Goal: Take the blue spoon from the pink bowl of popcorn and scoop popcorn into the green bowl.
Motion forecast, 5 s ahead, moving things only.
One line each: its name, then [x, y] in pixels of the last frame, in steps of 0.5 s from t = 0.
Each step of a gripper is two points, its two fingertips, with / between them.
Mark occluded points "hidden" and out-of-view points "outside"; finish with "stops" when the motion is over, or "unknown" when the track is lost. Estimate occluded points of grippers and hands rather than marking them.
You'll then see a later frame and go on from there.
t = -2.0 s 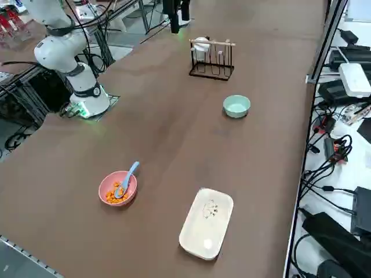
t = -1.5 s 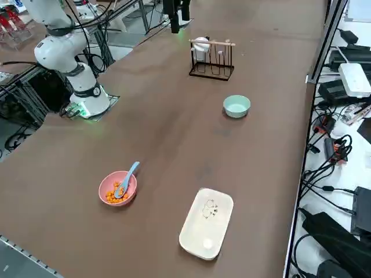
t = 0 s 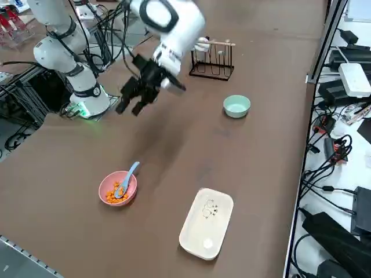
blue spoon: [125, 181] [125, 181] [125, 181] [125, 181] [125, 181] [125, 181] [125, 181] [124, 181] [124, 181] [145, 156] [166, 130]
orange popcorn piece: [121, 192] [121, 192] [121, 192] [121, 192] [121, 192] [121, 192] [120, 191] [120, 191] [120, 190] [141, 164] [163, 139]
gripper: [118, 112]/[134, 115] [124, 144]/[136, 151] [128, 161]/[138, 168] [130, 162]/[139, 169] [128, 165]/[136, 171] [129, 167]/[135, 172] [129, 168]/[133, 172] [129, 169]/[130, 170] [128, 166]/[130, 168] [139, 149]/[140, 151] [169, 116]/[170, 118]

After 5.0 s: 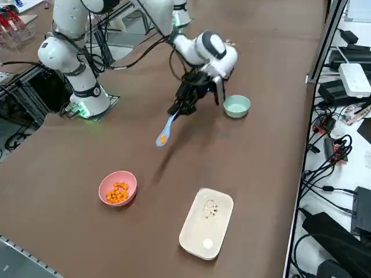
blue spoon: [166, 130] [186, 115] [206, 100] [227, 85] [241, 82] [238, 80] [232, 79] [215, 81] [180, 97] [146, 132] [134, 151]
orange popcorn piece: [163, 139] [184, 124] [205, 110] [225, 95] [242, 92] [236, 103] [232, 109] stops
gripper: [169, 116]/[170, 118] [192, 86]/[192, 88] [209, 77]/[209, 79] [225, 73]/[225, 75] [236, 71]/[237, 72] [233, 70]/[234, 70] [234, 67]/[235, 67] [213, 66]/[215, 67] [186, 81]/[187, 82] [152, 115]/[153, 116] [121, 151]/[122, 152]

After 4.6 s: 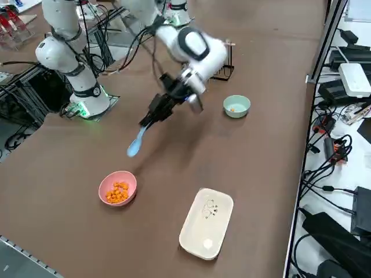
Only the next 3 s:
blue spoon: [137, 141] [133, 154] [128, 167] [125, 176] [124, 180] [123, 183] [123, 185]
gripper: [142, 126]/[144, 127] [118, 155]/[120, 156] [120, 160]/[124, 162] [122, 153]/[134, 158] [141, 130]/[158, 133] [160, 108]/[179, 105] [181, 69]/[197, 59]

